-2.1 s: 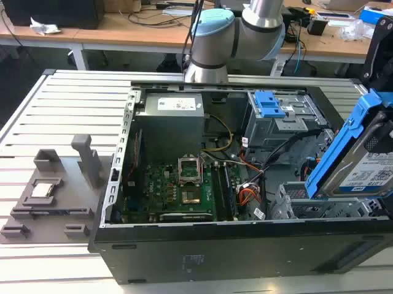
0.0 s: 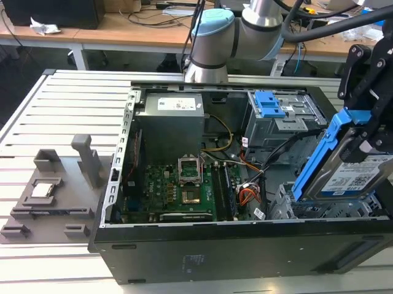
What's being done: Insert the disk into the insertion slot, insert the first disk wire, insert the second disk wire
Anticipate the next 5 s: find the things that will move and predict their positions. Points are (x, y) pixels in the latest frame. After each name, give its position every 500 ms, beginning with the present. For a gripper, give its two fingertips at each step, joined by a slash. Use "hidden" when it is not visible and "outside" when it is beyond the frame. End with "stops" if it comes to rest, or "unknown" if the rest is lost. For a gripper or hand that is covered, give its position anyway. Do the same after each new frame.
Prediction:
hard disk in blue caddy: (352, 159) (349, 160) (345, 160) (341, 161) (338, 161) (335, 164) (332, 168) (329, 172) (325, 179) (318, 193) (310, 207)
gripper: (342, 139)/(353, 156) (337, 136)/(347, 152) (333, 135)/(343, 150) (330, 138)/(339, 153) (327, 143)/(336, 158) (325, 146)/(334, 161) (323, 149)/(332, 164) (321, 153)/(329, 168) (317, 158)/(325, 173) (315, 161)/(323, 176) (315, 159)/(324, 178)

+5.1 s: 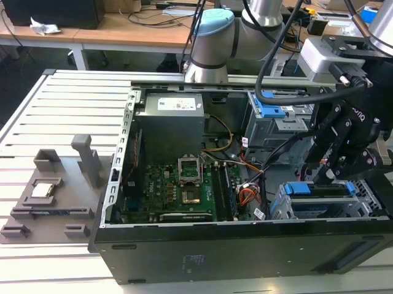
gripper: (315, 159)/(324, 178) (316, 162)/(323, 175) (319, 169)/(319, 169) (319, 169)/(319, 169) (325, 169)/(325, 169) (335, 170)/(335, 170) (337, 174)/(337, 174) (338, 175)/(339, 175) (338, 175)/(339, 175) (338, 175)/(339, 175) (336, 171)/(341, 180)

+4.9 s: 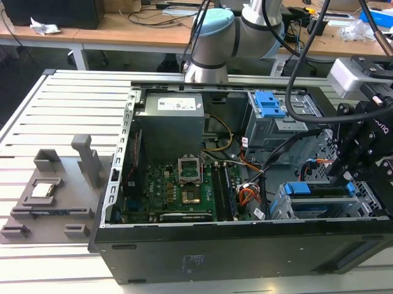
gripper: (336, 172)/(341, 179) (333, 165)/(341, 179) (326, 154)/(334, 166) (323, 149)/(330, 161) (330, 150)/(337, 161) (333, 152)/(341, 164) (333, 153)/(343, 165) (333, 154)/(344, 166) (341, 154)/(352, 166) stops

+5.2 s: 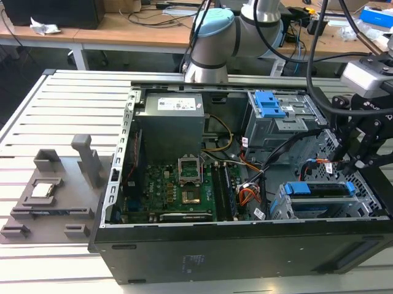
multicoloured disk power wire with black plug: (327, 162) (327, 162) (327, 163) (327, 163) (324, 163) (320, 163) (316, 162) stops
gripper: (339, 157)/(351, 168) (338, 157)/(350, 168) (338, 157)/(350, 168) (342, 161)/(345, 164) (342, 161)/(345, 164) (332, 162)/(335, 165) (329, 162)/(332, 165) (328, 162)/(331, 165) (328, 161)/(330, 164) (327, 161)/(329, 164) (329, 164)/(331, 167)

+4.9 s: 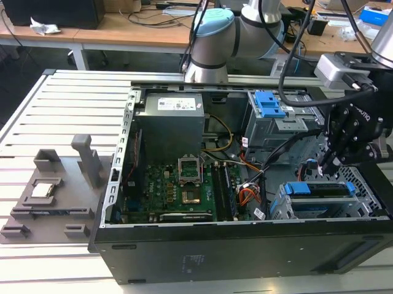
multicoloured disk power wire with black plug: (316, 164) (316, 167) (317, 170) (318, 173) stops
gripper: (329, 163)/(330, 166) (332, 171)/(334, 174) (332, 173)/(334, 177) stops

